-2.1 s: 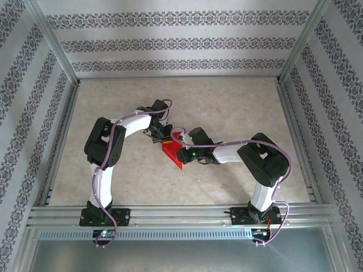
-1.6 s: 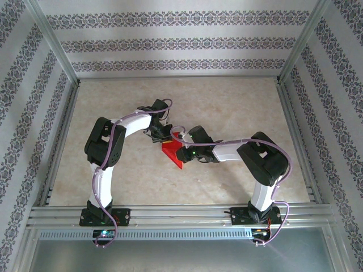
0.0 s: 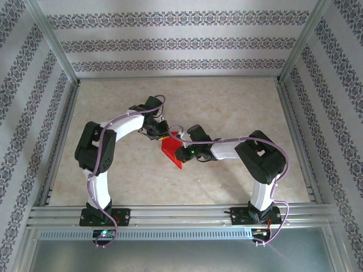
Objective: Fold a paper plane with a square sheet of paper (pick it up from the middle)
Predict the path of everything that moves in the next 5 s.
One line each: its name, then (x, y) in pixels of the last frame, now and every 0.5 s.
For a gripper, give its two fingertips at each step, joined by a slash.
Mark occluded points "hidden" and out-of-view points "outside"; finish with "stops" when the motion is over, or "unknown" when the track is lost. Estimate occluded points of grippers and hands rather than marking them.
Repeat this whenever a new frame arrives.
robot's left gripper: (166, 137)/(168, 137) (168, 149)/(168, 148) (170, 151)/(170, 151) (168, 154)/(168, 154) stops
robot's right gripper: (176, 156)/(176, 155) (176, 156)/(176, 155) (175, 155)/(176, 155) (175, 155)/(176, 155) (175, 155)/(176, 155) (180, 143)/(183, 143) (173, 158)/(175, 158) (174, 163)/(176, 163) (174, 164)/(176, 164) (174, 163)/(175, 163) (176, 168)/(178, 168)

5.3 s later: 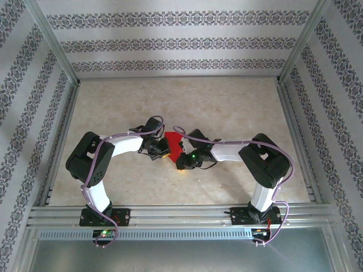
robot's left gripper: (169, 154)/(169, 154) (169, 154)/(169, 154) (169, 154)/(169, 154) (173, 150)/(173, 150) (174, 156)/(174, 156) (172, 157)/(173, 157) (165, 152)/(167, 151) (154, 142)/(156, 141) (155, 150)/(160, 146) (161, 154)/(166, 149) (163, 153)/(167, 149)
robot's right gripper: (177, 168)/(178, 168) (181, 170)/(182, 170) (177, 164)/(178, 164) (178, 165)/(179, 165) (178, 165)/(179, 165) (178, 165)/(179, 165) (179, 165)/(180, 165) (179, 165)/(180, 165) (176, 151)/(180, 151) (177, 155)/(181, 156) (179, 158)/(183, 158)

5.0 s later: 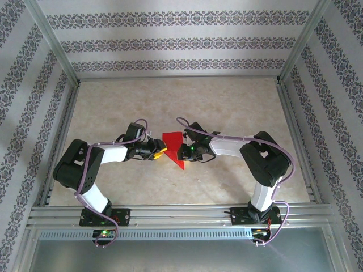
robot's left gripper: (163, 153)/(167, 149) (165, 151)/(169, 147) (168, 150)/(170, 149) (167, 148)/(167, 148) (167, 145)/(167, 145) (169, 144)/(169, 144) (170, 144)/(170, 144) (169, 145)/(170, 144) (157, 138)/(160, 134) (169, 150)/(172, 147) (172, 150)/(175, 147)
robot's right gripper: (179, 158)/(183, 159) (180, 157)/(183, 158) (180, 157)/(183, 158) (183, 140)/(192, 140) (179, 149)/(186, 144) (175, 154)/(180, 149) (176, 154)/(179, 150) (178, 151)/(179, 150) (180, 152)/(180, 152) stops

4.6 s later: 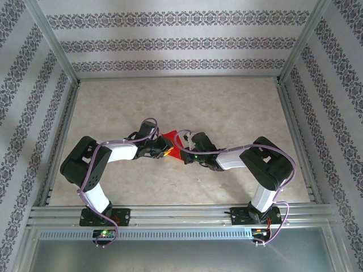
robot's left gripper: (170, 150)/(173, 147) (172, 151)/(175, 148) (172, 151)/(175, 148) (172, 152)/(174, 149) (172, 152)/(174, 149) (172, 151)/(174, 148) (179, 143)/(180, 142) (179, 144)/(180, 143) stops

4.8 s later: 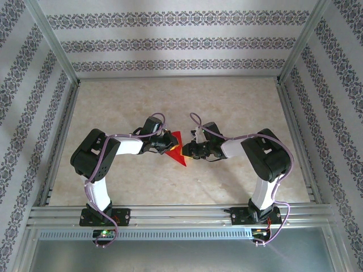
robot's right gripper: (181, 153)/(183, 154) (182, 155)/(183, 155) (181, 154)/(183, 155) (183, 156)/(185, 157) (183, 159)/(184, 160) (183, 160)/(184, 161) (182, 158)/(185, 159) (183, 159)/(185, 159) (184, 161)/(185, 161) (183, 157)/(186, 158) (182, 157)/(186, 159)

